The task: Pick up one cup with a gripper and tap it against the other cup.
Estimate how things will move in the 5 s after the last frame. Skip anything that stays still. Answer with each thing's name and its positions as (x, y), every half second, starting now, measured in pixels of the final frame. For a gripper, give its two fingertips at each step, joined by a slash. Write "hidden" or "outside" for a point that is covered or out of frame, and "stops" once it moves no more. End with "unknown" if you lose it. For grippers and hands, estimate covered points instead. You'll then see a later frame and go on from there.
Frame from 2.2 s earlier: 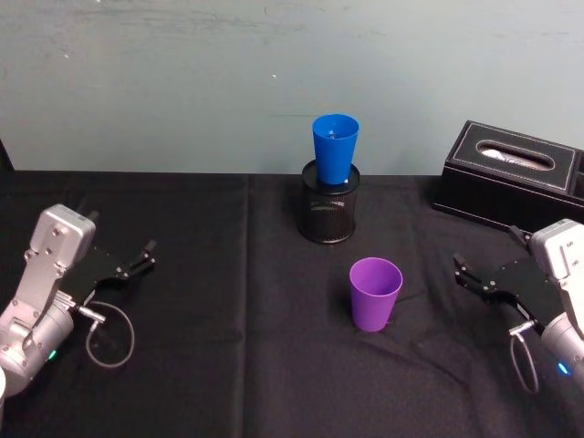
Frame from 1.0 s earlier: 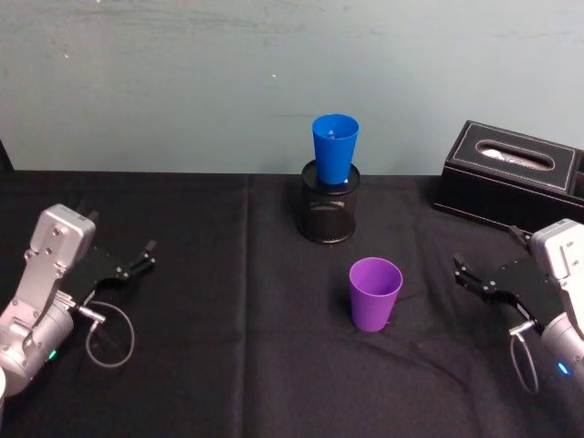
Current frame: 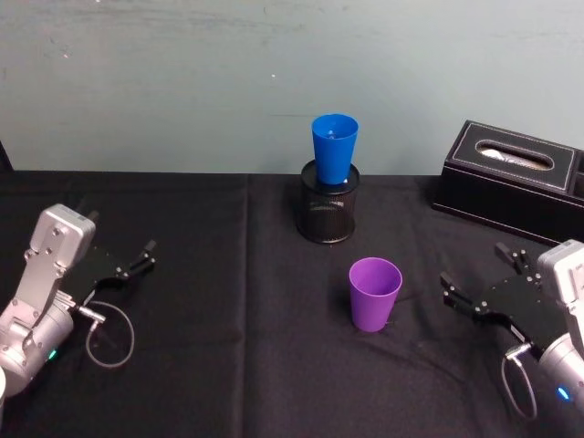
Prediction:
robot's right gripper: (444, 280)/(496, 250) (421, 301)/(470, 271) (399, 316)/(447, 285) (384, 321)/(431, 290) (370, 311)/(417, 282) (358, 307)/(403, 277) (350, 298)/(394, 269) (345, 298)/(388, 268) (343, 298)/(387, 268) (348, 294)/(381, 270) (349, 293)/(381, 271)

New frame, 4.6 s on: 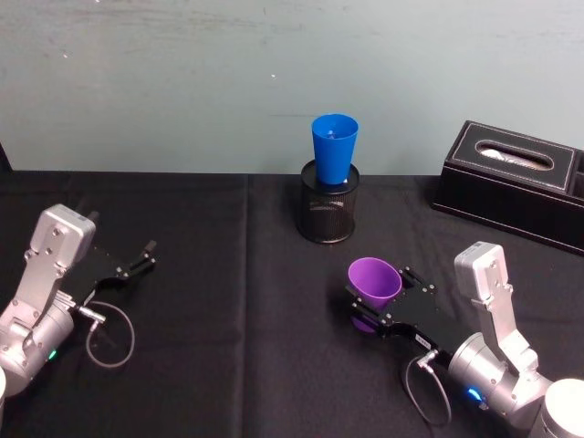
purple plastic cup: (374, 294) (374, 292) (375, 284) (382, 266) (391, 245) (399, 229) (400, 227) (395, 221) (389, 205) (382, 187) (376, 174)
robot's right gripper: (348, 293)/(381, 271) (349, 293)/(381, 271) (349, 284)/(381, 261) (356, 264)/(389, 240) (364, 244)/(398, 221) (373, 224)/(408, 203) (372, 225)/(407, 204) (370, 221)/(405, 200) (361, 202)/(395, 183) (355, 179)/(389, 161) (350, 169)/(383, 152)

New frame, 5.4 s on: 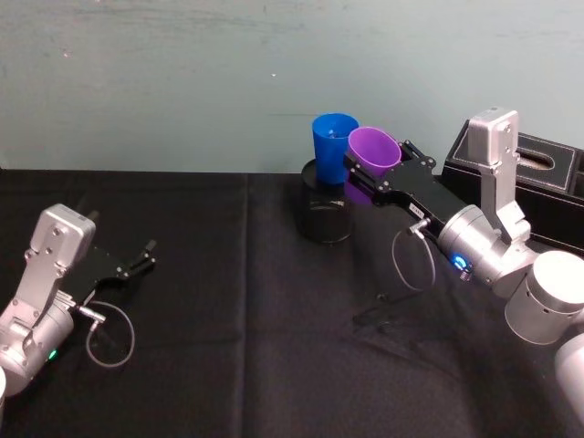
purple plastic cup: (372, 165) (368, 161) (367, 156) (365, 152) (363, 150) (361, 150) (364, 152) (370, 159) (379, 171) (384, 176) (385, 177)
robot's right gripper: (346, 160)/(379, 143) (343, 155)/(377, 138) (341, 152)/(374, 134) (340, 148)/(373, 131) (336, 144)/(369, 127) (336, 144)/(368, 127) (335, 147)/(367, 130) (346, 152)/(379, 135) (353, 166)/(386, 148) (359, 171)/(392, 154) (358, 171)/(391, 153)

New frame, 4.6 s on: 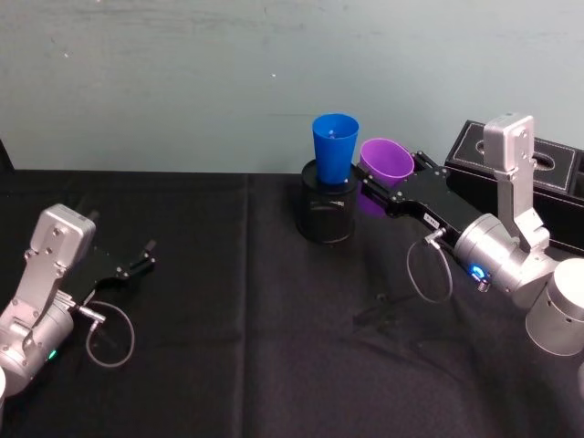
purple plastic cup: (385, 177) (385, 176) (386, 179) (390, 195) (393, 222) (393, 247) (390, 273) (387, 289) (386, 294) stops
robot's right gripper: (359, 171)/(392, 154) (358, 171)/(391, 153) (359, 171)/(392, 153) (366, 190)/(398, 170) (367, 220)/(398, 199) (366, 247)/(397, 224) (366, 276)/(396, 252) (362, 290)/(392, 266) (361, 294)/(391, 270) stops

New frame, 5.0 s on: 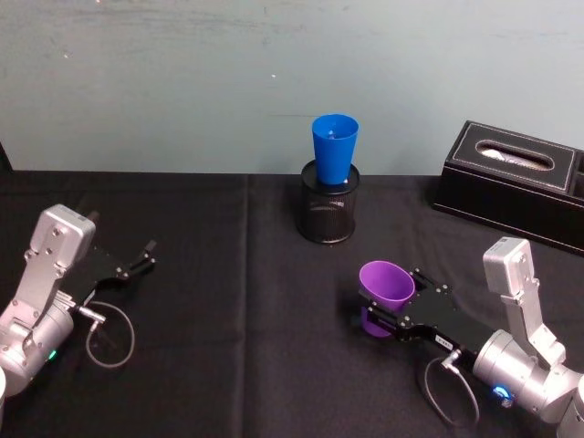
robot's right gripper: (361, 298)/(390, 274) (357, 303)/(396, 270) (357, 302)/(396, 269) (359, 292)/(398, 259) (365, 273)/(406, 242) (366, 258)/(409, 228) (366, 258)/(409, 228) (380, 239)/(425, 214) (403, 231)/(451, 213) (415, 238)/(463, 222) (418, 252)/(466, 236)

